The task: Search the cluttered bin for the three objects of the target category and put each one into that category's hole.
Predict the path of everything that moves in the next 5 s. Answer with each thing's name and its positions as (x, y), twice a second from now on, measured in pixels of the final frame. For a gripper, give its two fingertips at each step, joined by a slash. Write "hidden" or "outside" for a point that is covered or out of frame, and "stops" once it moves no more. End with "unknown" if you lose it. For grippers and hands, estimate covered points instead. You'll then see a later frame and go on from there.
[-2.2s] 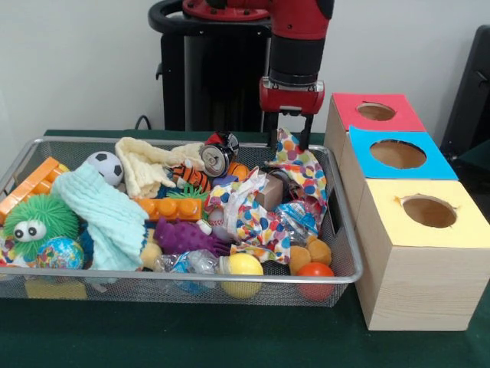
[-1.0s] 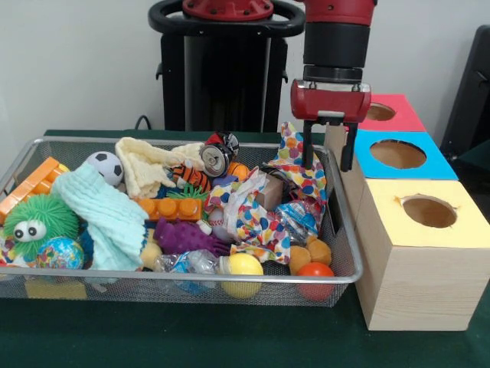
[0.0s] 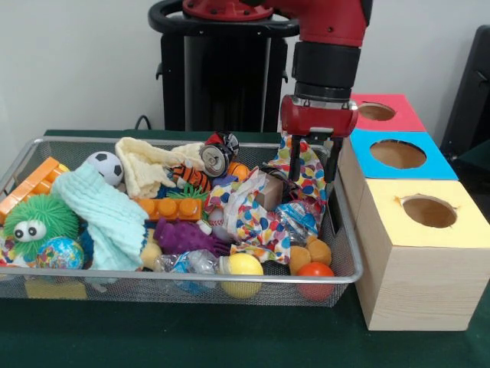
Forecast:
gripper: (327, 179)/(301, 178) (309, 183)/(286, 184) (306, 183)/(282, 184) (313, 180)/(288, 180) (309, 183)/(283, 183) (315, 191)/(286, 190) (304, 192)/(276, 189) (291, 186)/(266, 180) (275, 177)/(254, 170) (274, 173)/(255, 167) (295, 164)/(275, 159)

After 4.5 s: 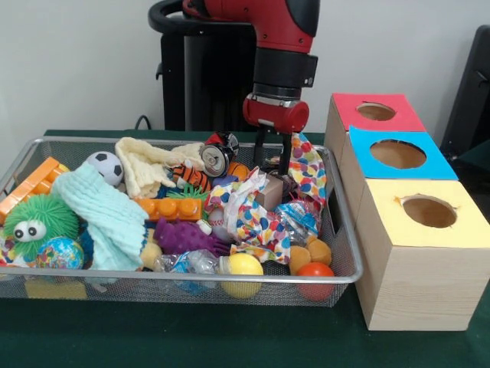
gripper: (278, 170)/(259, 165) (301, 163)/(281, 158) (312, 161)/(291, 155) (297, 167)/(278, 161) (281, 172)/(263, 164) (279, 173)/(262, 165) (283, 173)/(268, 163) (288, 178)/(274, 168) (275, 186)/(261, 176) (278, 192)/(264, 182) (296, 192)/(280, 182)

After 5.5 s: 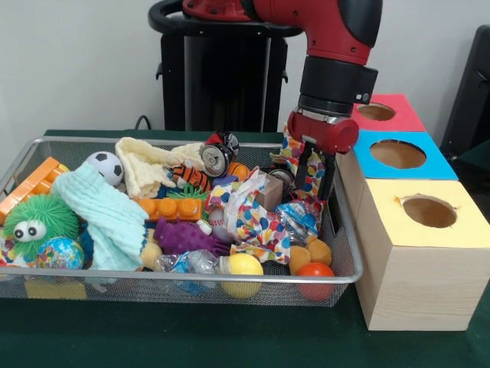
gripper: (317, 196)/(299, 187) (318, 208)/(300, 199) (316, 225)/(298, 216) (315, 229)/(297, 218) (300, 226)/(283, 215) (290, 221)/(273, 209) (289, 219)/(273, 207) (291, 213)/(274, 201) (293, 209)/(276, 197) (292, 209)/(275, 197) (286, 210)/(270, 197)

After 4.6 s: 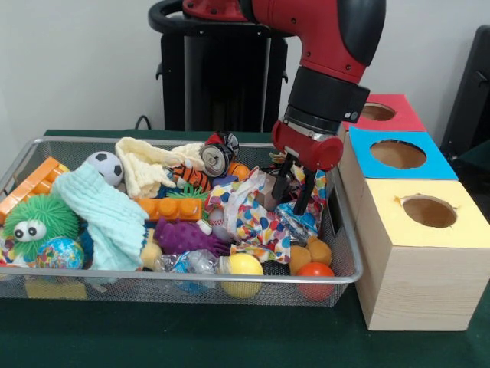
gripper: (292, 209)/(275, 197) (286, 210)/(270, 197) (279, 213)/(264, 200) (273, 215)/(258, 202) (284, 219)/(268, 206) (292, 221)/(276, 208) (294, 220)/(277, 208) (289, 221)/(273, 208) stops

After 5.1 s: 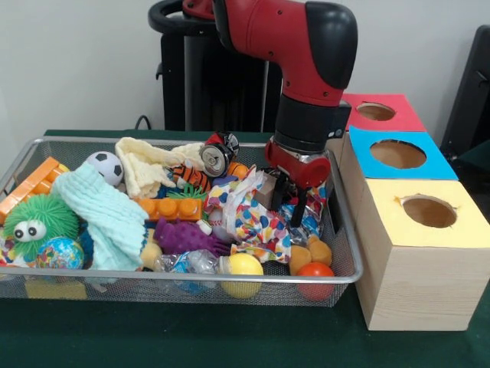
crushed clear plastic bottle: (300, 223) (300, 223) (300, 223) (300, 224) (300, 225) (300, 225) (300, 225) (300, 225) (300, 225) (301, 221) (302, 211)
gripper: (291, 220)/(276, 208) (292, 221)/(276, 209) (292, 222)/(277, 211) (292, 222)/(277, 212) (292, 223)/(276, 212) (292, 223)/(277, 212) (293, 223)/(277, 213) (290, 221)/(282, 216) (291, 221)/(282, 216) (292, 219)/(283, 214) (298, 192)/(289, 188)

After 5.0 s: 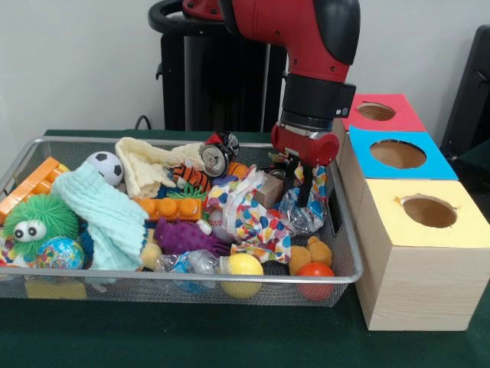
crushed clear plastic bottle: (302, 211) (305, 179) (303, 158) (318, 128) (336, 102) (357, 91) (357, 82) (363, 84) (366, 92) (375, 98) (384, 108)
gripper: (297, 198)/(288, 194) (303, 165)/(294, 161) (307, 139)/(303, 138) (324, 110)/(320, 109) (343, 88)/(339, 87) (362, 75)/(359, 75) (361, 66)/(358, 65) (370, 68)/(366, 68) (371, 77)/(367, 77) (378, 85)/(374, 85) (391, 90)/(387, 90)

